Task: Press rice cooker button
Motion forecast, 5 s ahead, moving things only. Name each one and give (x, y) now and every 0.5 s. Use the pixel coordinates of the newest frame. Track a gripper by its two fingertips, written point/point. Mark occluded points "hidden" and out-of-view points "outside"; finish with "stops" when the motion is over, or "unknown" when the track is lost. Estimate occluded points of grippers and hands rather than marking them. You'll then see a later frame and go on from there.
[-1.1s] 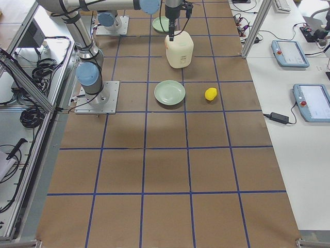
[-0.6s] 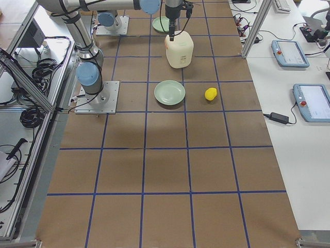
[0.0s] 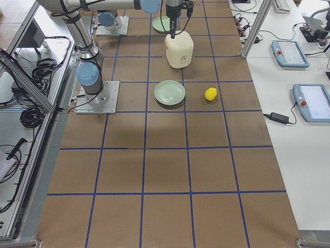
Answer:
robot gripper: (172, 38)/(173, 38) (176, 39)/(177, 39) (180, 39)/(181, 39) (182, 40)/(183, 40) (183, 42)/(184, 42) (183, 43)/(184, 43) (183, 43)/(184, 43) (183, 43)/(184, 43) (182, 42)/(183, 42) (182, 40)/(183, 40) (180, 38)/(181, 38)

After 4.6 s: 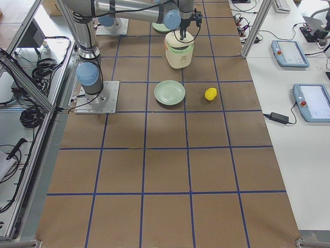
cream rice cooker lid: (179, 39) (178, 32) (177, 26) (176, 23) stops
robot gripper: (181, 40)/(183, 40) (179, 38)/(180, 38) (177, 35)/(178, 35) (175, 35)/(176, 35) (173, 38)/(174, 38) (170, 40)/(171, 40) (169, 42)/(170, 42) (169, 43)/(170, 43) (170, 44)/(171, 44) (173, 41)/(174, 41) (176, 39)/(177, 39)

